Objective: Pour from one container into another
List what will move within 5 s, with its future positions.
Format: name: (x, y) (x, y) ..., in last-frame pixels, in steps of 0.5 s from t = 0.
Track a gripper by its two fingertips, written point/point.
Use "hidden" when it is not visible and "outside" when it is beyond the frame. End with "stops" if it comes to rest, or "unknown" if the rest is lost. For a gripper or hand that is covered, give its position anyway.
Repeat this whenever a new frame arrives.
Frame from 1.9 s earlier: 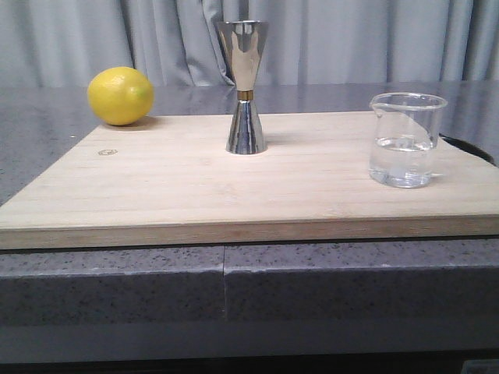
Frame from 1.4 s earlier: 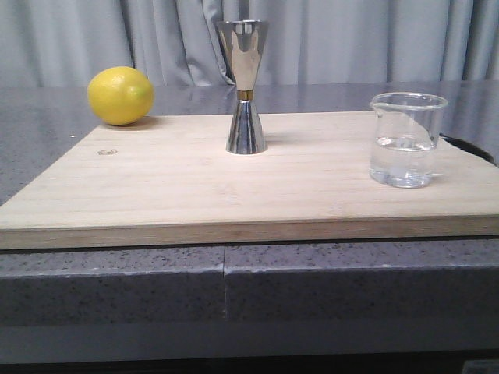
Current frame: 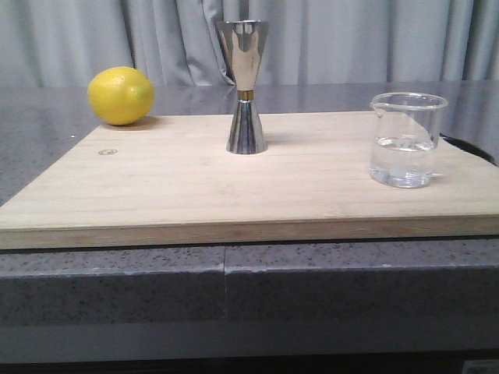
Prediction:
robot's left gripper: outside outside outside outside outside outside/(23, 15) (69, 39)/(83, 33) (107, 61)/(120, 65) (193, 96)/(204, 110) (242, 87)/(256, 96) (271, 81)/(286, 91)

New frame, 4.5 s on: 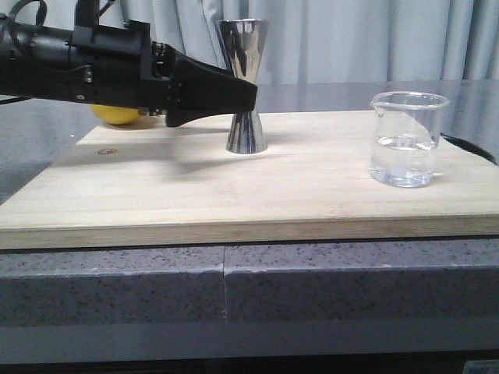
steel jigger with gold band: (245, 87) (245, 87) (245, 85) (247, 77) (249, 69) (252, 56) stops
robot's left gripper: (242, 87)/(256, 96) (271, 81)/(286, 91) (273, 83)/(283, 89) (276, 82)/(281, 85) (278, 66)/(284, 68) (281, 46)/(287, 48) stops
robot's right gripper: outside outside outside outside outside outside outside (454, 66)/outside (374, 119)/(427, 107) (346, 137)/(397, 125) (351, 138)/(393, 129)

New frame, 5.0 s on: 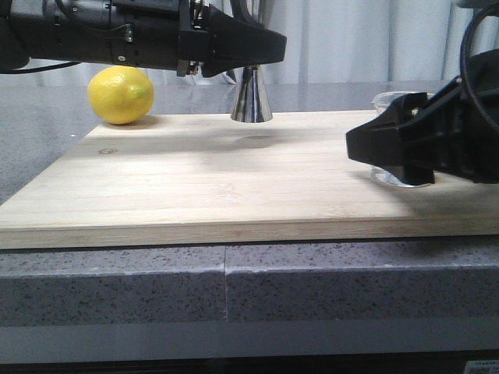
steel jigger with gold band: (252, 54) (250, 70) stops
small clear glass beaker: (405, 139) (401, 122) (373, 14) hidden hidden hidden hidden hidden hidden hidden hidden
robot's right gripper: (351, 138)/(393, 129) (353, 125)/(388, 118) (331, 21)/(366, 15) outside outside outside outside outside outside outside outside

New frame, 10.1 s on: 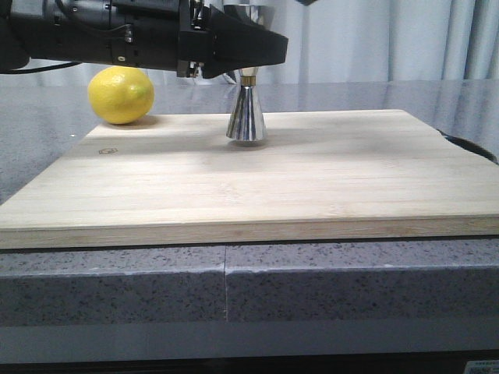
steel jigger with gold band: (248, 73) (248, 73) (248, 73) (248, 73) (248, 73) (248, 73) (248, 73) (248, 73) (248, 73) (243, 74) (235, 76)
small clear glass beaker: hidden hidden (424, 55) (398, 108) (389, 106) stops
robot's left gripper: (281, 47)/(288, 49) (281, 47)/(288, 49) (281, 47)/(288, 49) (281, 47)/(288, 49) (281, 47)/(288, 49) (281, 47)/(288, 49) (281, 47)/(288, 49) (281, 47)/(288, 49) (281, 47)/(288, 49) (280, 49)/(287, 51) (268, 51)/(275, 53)
robot's right gripper: outside outside (389, 61)/(415, 56) (362, 114)/(383, 108) (356, 113)/(377, 107) (360, 65)/(394, 55) outside outside stops

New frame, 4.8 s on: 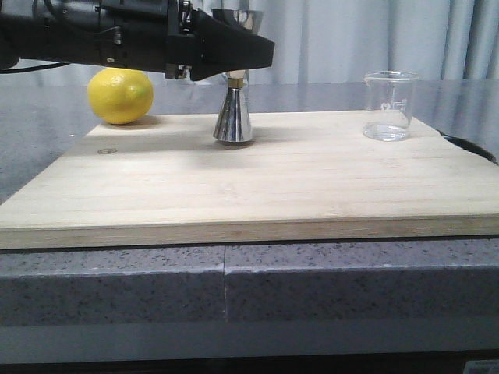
robot's left gripper: (269, 50)/(277, 53) (268, 52)/(275, 54) (268, 58)/(275, 61) (268, 59)/(274, 63) (268, 59)/(274, 63) (267, 58)/(276, 63) (261, 74)/(275, 80) (242, 96)/(256, 104) (219, 97)/(232, 106) (89, 50)/(107, 58) outside

